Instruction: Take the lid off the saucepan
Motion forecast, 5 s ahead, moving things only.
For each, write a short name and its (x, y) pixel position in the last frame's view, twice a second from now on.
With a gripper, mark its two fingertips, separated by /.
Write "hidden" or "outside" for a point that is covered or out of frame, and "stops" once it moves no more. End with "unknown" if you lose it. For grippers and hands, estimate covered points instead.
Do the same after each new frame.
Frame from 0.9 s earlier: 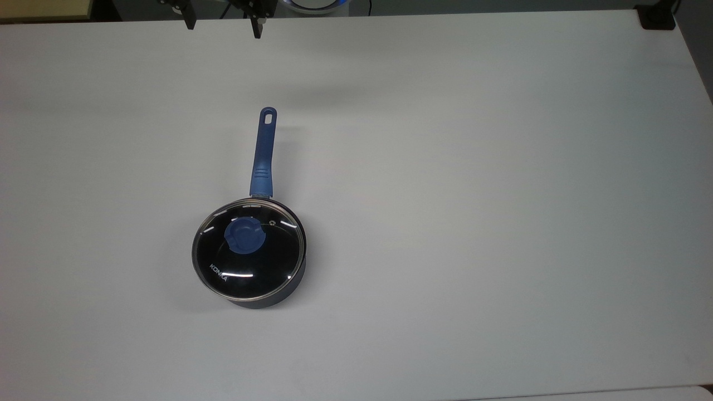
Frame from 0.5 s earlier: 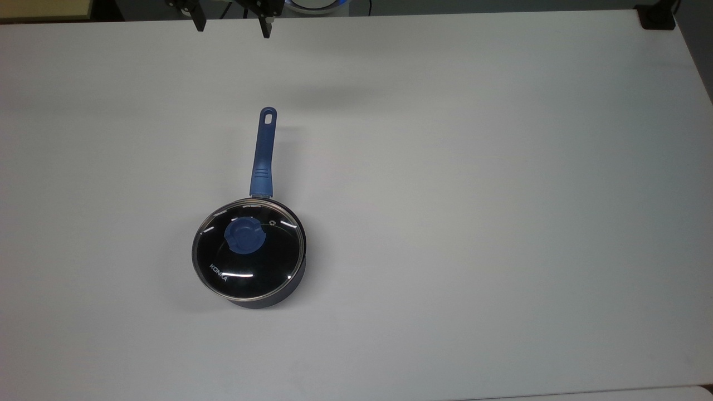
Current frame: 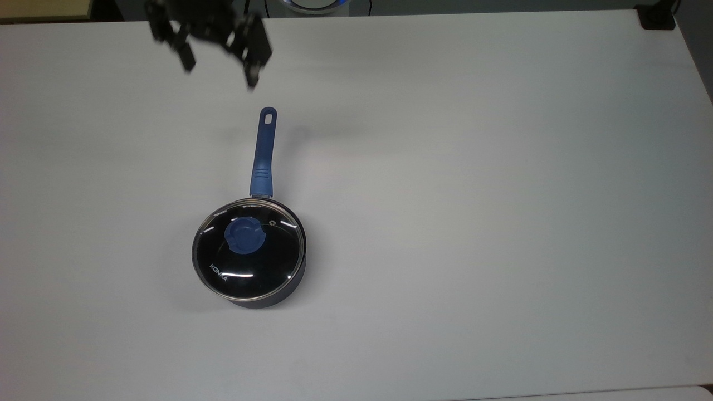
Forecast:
glass lid with blue knob: (248, 248) (248, 248) (248, 248) (248, 248) (248, 248) (247, 247) (243, 245) (236, 242) (246, 240) (328, 227) (414, 211)
gripper: (195, 71)/(251, 85) (186, 139)/(226, 167) (194, 185)/(219, 222) (224, 203)/(248, 242) (235, 211)/(260, 250) (229, 220)/(253, 259) (231, 229)/(248, 257) (228, 231)/(244, 256) (228, 228)/(242, 254) (306, 215)/(326, 239) (419, 198)/(444, 217)

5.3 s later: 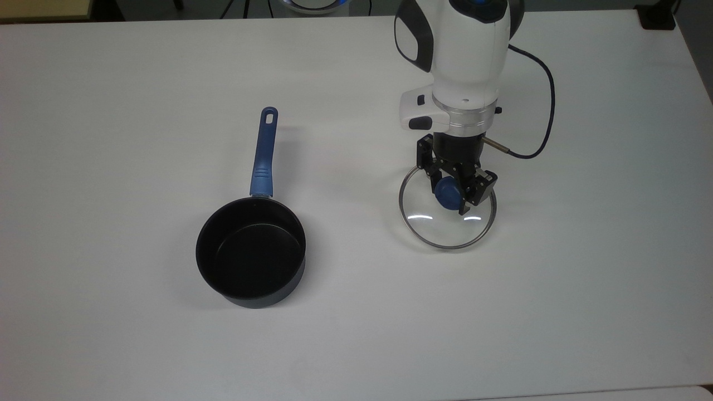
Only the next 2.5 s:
glass lid with blue knob: (448, 203) (455, 185) (466, 189) stops
gripper: (439, 196)/(464, 213) (448, 169)/(474, 183) (445, 163)/(471, 177) (445, 162)/(474, 177) (410, 114)/(454, 136) (336, 66)/(388, 80)

